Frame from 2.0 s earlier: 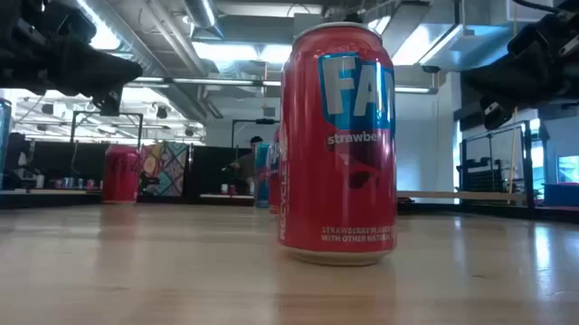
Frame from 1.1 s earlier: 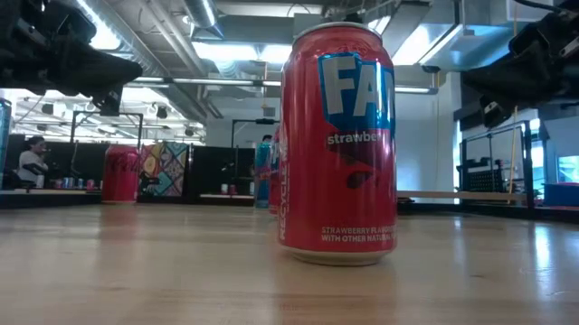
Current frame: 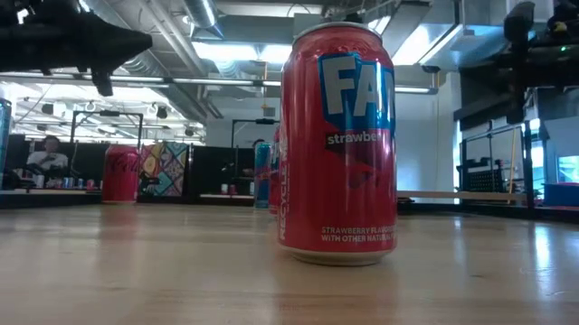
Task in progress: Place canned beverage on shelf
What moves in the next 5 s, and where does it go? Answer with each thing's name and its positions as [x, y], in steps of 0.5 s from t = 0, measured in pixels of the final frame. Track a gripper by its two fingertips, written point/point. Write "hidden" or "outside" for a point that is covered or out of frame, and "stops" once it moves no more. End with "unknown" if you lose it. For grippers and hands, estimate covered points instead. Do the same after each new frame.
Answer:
red strawberry Fanta can: [293, 169] [293, 169] [293, 169] [293, 169] [293, 169] [293, 169] [293, 169] [293, 169] [294, 158] [351, 144] [408, 130]
robot's left gripper: [151, 40]/[151, 39] [147, 19]/[147, 18] [186, 27]/[186, 26] [203, 41]/[204, 40] stops
robot's right gripper: [459, 72]/[459, 74] [454, 60]/[453, 62] [396, 36]/[397, 38] [331, 44]/[335, 56] [303, 56]/[318, 87] [274, 52]/[287, 82] [272, 107]/[287, 125] [278, 145]/[294, 155] [284, 122]/[295, 133] [359, 63]/[363, 75] [411, 83]/[414, 89]

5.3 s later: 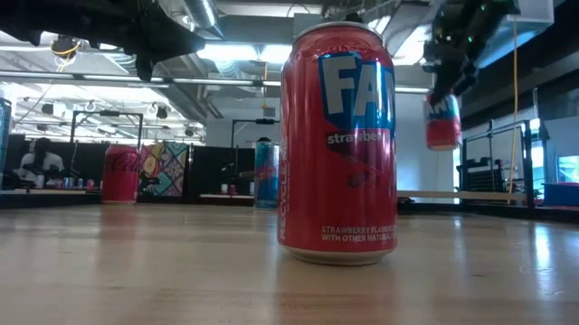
red strawberry Fanta can: [442, 121] [457, 148] [458, 159] stops
robot's left gripper: [204, 43]/[204, 42] [204, 45]/[204, 44] [204, 46]/[204, 44] [204, 41]/[204, 40] [204, 41]/[204, 40] [203, 47]/[204, 42] [203, 54]/[204, 33] [203, 50]/[203, 29] [193, 30]/[186, 3] [181, 21]/outside [178, 19]/outside
robot's right gripper: [431, 106]/[437, 111] [441, 133]/[448, 136] [442, 148]/[447, 149] [440, 148]/[446, 149] [435, 117]/[443, 124] [429, 43]/[420, 75] outside/[425, 27] outside outside outside/[336, 19] [329, 35]/[314, 85]

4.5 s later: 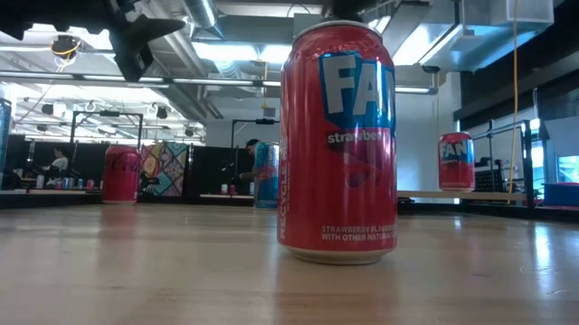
red strawberry Fanta can: [337, 144] [337, 144] [333, 146] [328, 145] [335, 144] [371, 81] [412, 93] [452, 128] [469, 149] [471, 159] [471, 159]
robot's left gripper: [181, 21]/outside [178, 19]/outside [180, 21]/outside [180, 21]/outside [180, 21]/outside [182, 23]/outside [186, 30]/[181, 4] [192, 38]/[193, 15] [194, 37]/[195, 15] [194, 32]/[195, 10] [194, 31]/[195, 8]
robot's right gripper: outside/[336, 19] [329, 35]/[314, 85] [334, 74]/[320, 96] [347, 111]/[320, 134] [324, 108]/[310, 124] [373, 55]/[361, 69] [429, 90]/[429, 96] [455, 118]/[461, 117] [456, 138]/[463, 137] [460, 150]/[466, 146] [461, 150]/[468, 144]

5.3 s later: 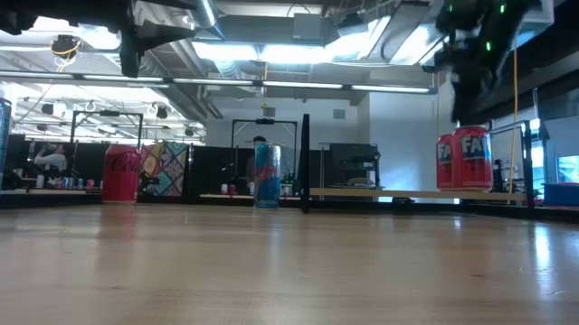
slim blue Red Bull can: [267, 175] [267, 175] [267, 175] [267, 175] [267, 176] [277, 172] [299, 162] [321, 153] [328, 155] [325, 165] [318, 167]
robot's left gripper: [195, 29]/[195, 6] [215, 35]/[220, 12] [251, 92]/[263, 75] [268, 125]/[271, 115] [268, 146]/[270, 141] [272, 153]/[272, 151] [266, 93]/[266, 85] [312, 89]/[315, 78] [339, 132]/[343, 123] [327, 94]/[332, 76] [261, 79]/[263, 58]
robot's right gripper: [450, 121]/[458, 121] [399, 39]/[402, 62] [389, 33]/[394, 55] [379, 48]/[391, 69] [373, 60]/[386, 80] [372, 60]/[385, 81] [368, 51]/[378, 73] [377, 40]/[373, 66] [395, 78]/[383, 106] [383, 71]/[373, 100] [333, 83]/[331, 108]

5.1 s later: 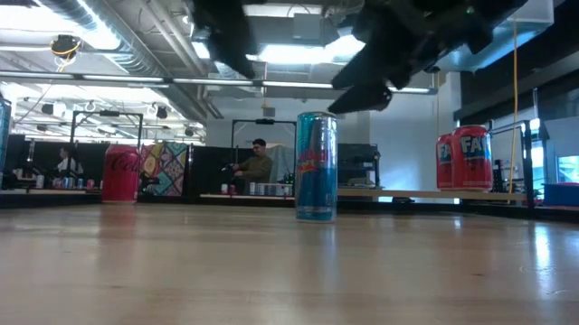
slim blue Red Bull can: [317, 167] [321, 162] [349, 125] [379, 96] [404, 120] [413, 144] [413, 156] [416, 158] stops
robot's left gripper: [248, 78]/[249, 57] [188, 105]/[186, 85] [196, 90]/[189, 72] [211, 74]/[205, 57] [223, 65]/[222, 45] [235, 55]/[237, 35] [235, 55]/[237, 35] [235, 55]/[237, 35] [237, 52]/[239, 32] [208, 48]/[203, 15] [64, 49]/[46, 14]
robot's right gripper: [328, 88]/[327, 112] [297, 125]/[304, 141] [300, 107]/[307, 117] [363, 62]/[365, 71] [391, 105]/[391, 110] [397, 122]/[397, 124] [395, 139]/[396, 141] [395, 138]/[397, 142] [389, 120]/[391, 124] [346, 54]/[347, 66] [308, 58]/[313, 76]

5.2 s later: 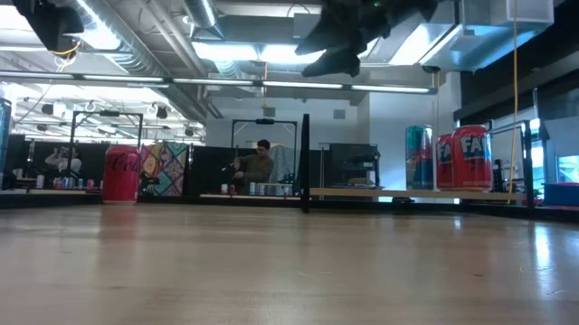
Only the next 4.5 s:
slim blue Red Bull can: [0, 154] [0, 154] [0, 154] [1, 154] [5, 155] [62, 138] [173, 115] [286, 139] [301, 148] [291, 157]
robot's left gripper: [52, 48]/[26, 16] [19, 80]/outside [5, 104]/outside outside [15, 123]/outside [62, 110]/[50, 99] [174, 85]/[175, 69] [275, 101]/[288, 86] [287, 112]/[306, 92] [275, 79]/[289, 46]
robot's right gripper: [295, 56]/[302, 74] [290, 53]/[299, 72] [289, 53]/[300, 72] [290, 54]/[301, 73] [290, 54]/[301, 73] [319, 42]/[324, 64] [412, 39]/[402, 63] [440, 45]/[423, 71] [444, 46]/[425, 72] [434, 37]/[416, 64]

